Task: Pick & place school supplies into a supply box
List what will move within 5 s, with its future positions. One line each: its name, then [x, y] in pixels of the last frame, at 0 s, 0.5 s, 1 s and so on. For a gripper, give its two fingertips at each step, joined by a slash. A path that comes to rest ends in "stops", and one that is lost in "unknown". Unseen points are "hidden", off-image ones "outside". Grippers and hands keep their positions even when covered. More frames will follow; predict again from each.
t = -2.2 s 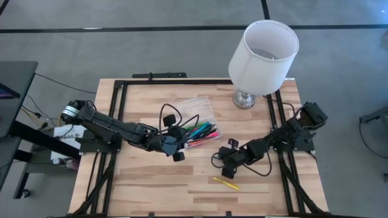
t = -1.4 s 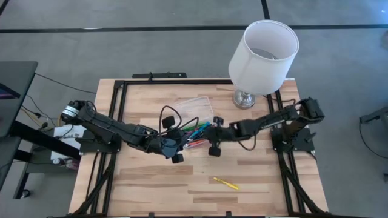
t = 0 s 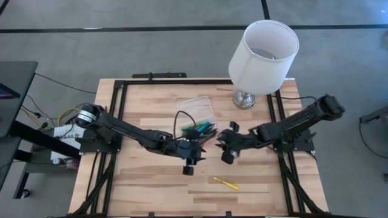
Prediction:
yellow pen: [226, 183] [226, 183] [226, 183] [226, 183] [226, 183] [222, 180] [215, 175] [204, 164] [204, 148] [204, 131] hidden
robot's left gripper: [206, 151]/[206, 157] [218, 161]/[217, 166] [220, 168]/[218, 173] [222, 176]/[221, 182] [223, 180]/[221, 186] [218, 180]/[218, 181] [208, 171]/[208, 172] [197, 164]/[197, 164] [201, 147]/[201, 147] [197, 128]/[197, 129] [195, 124]/[196, 129]
robot's right gripper: [215, 145]/[216, 140] [231, 153]/[233, 149] [237, 159]/[239, 155] [239, 158]/[241, 154] [240, 159]/[242, 155] [240, 159]/[242, 155] [240, 159]/[242, 156] [239, 159]/[241, 156] [238, 161]/[240, 157] [236, 162]/[238, 159] [233, 156]/[235, 153]

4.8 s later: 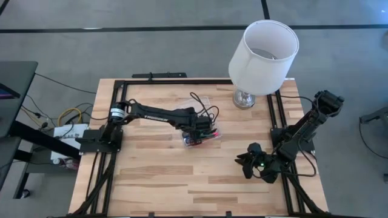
yellow pen: hidden hidden [196, 125] [196, 125] [196, 125] [200, 128] [203, 132] [205, 133] [204, 134] [202, 136] [200, 137]
clear plastic supply box: [197, 122] [197, 122] [197, 122] [197, 122] [197, 123] [199, 126] [201, 131] [202, 133] [202, 133] [202, 136] [202, 138]
robot's left gripper: [195, 125]/[196, 129] [189, 113]/[190, 118] [177, 100]/[179, 104] [175, 93]/[178, 95] [176, 99]/[179, 102] [177, 109]/[179, 112] [179, 119]/[180, 122] [180, 118]/[181, 120] [184, 119]/[184, 121] [185, 122]/[185, 124] [191, 125]/[191, 127]
robot's right gripper: [235, 160]/[237, 157] [225, 151]/[227, 148] [220, 143]/[223, 140] [219, 144]/[222, 143] [218, 149]/[220, 148] [219, 149]/[222, 147] [222, 149]/[225, 146] [222, 149]/[224, 146] [221, 148]/[223, 144] stops

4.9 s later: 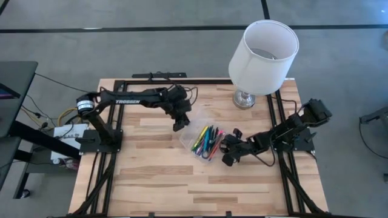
yellow pen: [201, 136] [196, 141] [192, 141] hidden hidden hidden [186, 142] [187, 144] stops
clear plastic supply box: [202, 137] [202, 141] [200, 142] [198, 142] [198, 142] [197, 143] [195, 143] [195, 145] stops
robot's left gripper: [190, 122]/[190, 125] [194, 133]/[194, 135] [198, 136]/[197, 139] [198, 140]/[198, 143] [199, 138]/[199, 141] [199, 137]/[199, 139] [189, 131]/[190, 134] [182, 144]/[182, 146] [185, 146]/[185, 149] [185, 143]/[185, 146] [187, 144]/[187, 147]
robot's right gripper: [220, 148]/[221, 144] [216, 147]/[217, 142] [211, 143]/[212, 139] [209, 142]/[211, 138] [206, 141]/[207, 137] [206, 141]/[207, 137] [206, 145]/[207, 140] stops

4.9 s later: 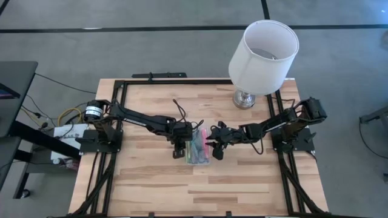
robot's left gripper: [187, 144]/[187, 146] [186, 139]/[186, 141] [187, 138]/[187, 140] [187, 143]/[187, 146] [187, 142]/[188, 145] [187, 143]/[188, 145] [187, 142]/[188, 145] [187, 142]/[187, 145] [195, 137]/[196, 140] [195, 143]/[195, 146] [194, 144]/[194, 146]
robot's right gripper: [206, 145]/[207, 141] [206, 145]/[206, 141] [206, 145]/[206, 141] [202, 147]/[202, 143] [202, 147]/[202, 144] [202, 144]/[203, 140] [205, 141]/[206, 138] [209, 146]/[210, 143] [209, 145]/[210, 142] [209, 145]/[210, 141] [218, 142]/[220, 139]

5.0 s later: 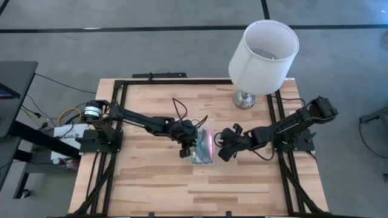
robot's left gripper: [194, 144]/[194, 146] [194, 144]/[194, 147] [196, 152]/[196, 153] [195, 143]/[195, 144] [185, 137]/[185, 138] [183, 139]/[183, 140] [186, 139]/[186, 140] [190, 137]/[190, 138] [167, 104]/[168, 106] [152, 113]/[152, 114] [145, 116]/[145, 117]
robot's right gripper: [218, 142]/[220, 139] [213, 147]/[215, 144] [214, 147]/[215, 144] [218, 142]/[219, 139] [211, 143]/[212, 140] [209, 142]/[210, 138] [210, 142]/[211, 139] [208, 140]/[209, 137] [229, 122]/[230, 117] [247, 122]/[247, 118] [249, 124]/[248, 121]

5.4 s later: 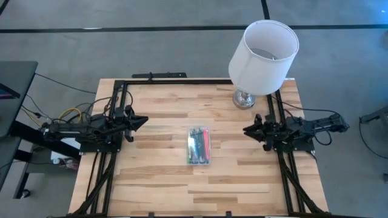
robot's left gripper: [149, 118]/[149, 119] [151, 124]/[151, 125] [152, 126]/[152, 127] stops

